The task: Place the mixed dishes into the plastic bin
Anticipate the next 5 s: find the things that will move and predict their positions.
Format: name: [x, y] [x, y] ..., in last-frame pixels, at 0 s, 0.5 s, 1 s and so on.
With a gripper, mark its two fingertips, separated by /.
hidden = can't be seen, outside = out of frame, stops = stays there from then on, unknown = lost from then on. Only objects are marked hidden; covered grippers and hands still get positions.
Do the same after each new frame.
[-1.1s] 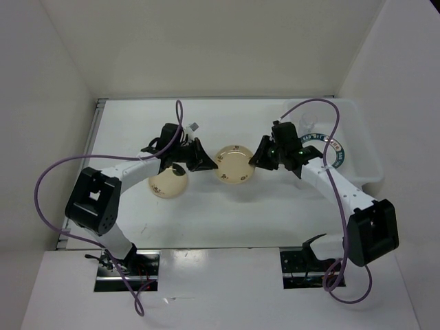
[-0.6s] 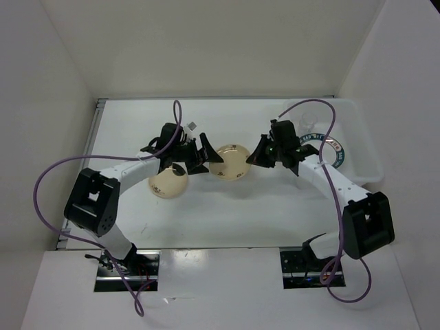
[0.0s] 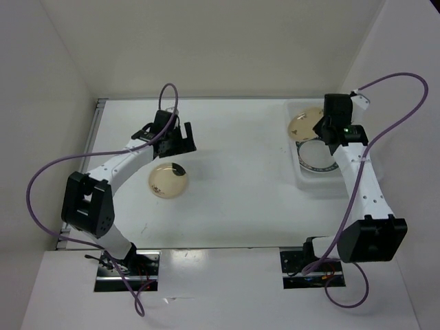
beige plate with small floral marks: [307, 124] [320, 154] [316, 152] stops
beige plate with a dark patch: [168, 180] [168, 180] [168, 180] [168, 180] [168, 180] [168, 180] [168, 180] [168, 180] [169, 177] [230, 152] [336, 114]
robot's left gripper: [174, 153]/[195, 148] [158, 168]/[179, 163] [155, 164]/[176, 159] [157, 164]/[178, 159] [127, 165]/[147, 155] [123, 184]/[140, 177] [127, 189]/[143, 182] [129, 189]/[145, 182] [127, 190]/[144, 183] [124, 184]/[145, 175] [126, 182]/[147, 173]
robot's right gripper: [324, 129]/[324, 129] [339, 155]/[339, 155] [335, 152]/[335, 152] [334, 156]/[338, 160] [283, 128]/[292, 133] [213, 172]/[222, 173] [193, 176]/[201, 177] [186, 181]/[193, 181] [182, 185]/[182, 185] [209, 140]/[209, 140] [342, 131]/[342, 131]

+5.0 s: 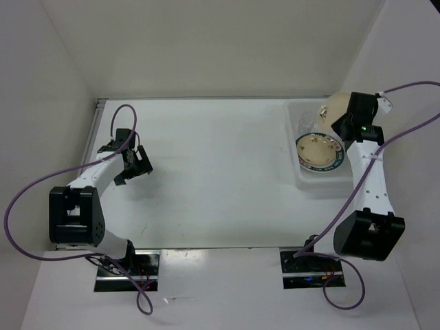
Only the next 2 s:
beige plate with a dark patch: [336, 113] [326, 140] [317, 147] hidden hidden
robot's left gripper: [126, 182]/[147, 173] [126, 181]/[147, 173] [127, 182]/[148, 174] [133, 175]/[154, 167] [140, 176]/[160, 166]
robot's right gripper: [340, 128]/[340, 128] [337, 158]/[337, 158] [324, 153]/[331, 160] [298, 129]/[311, 138] [225, 205]/[239, 201]

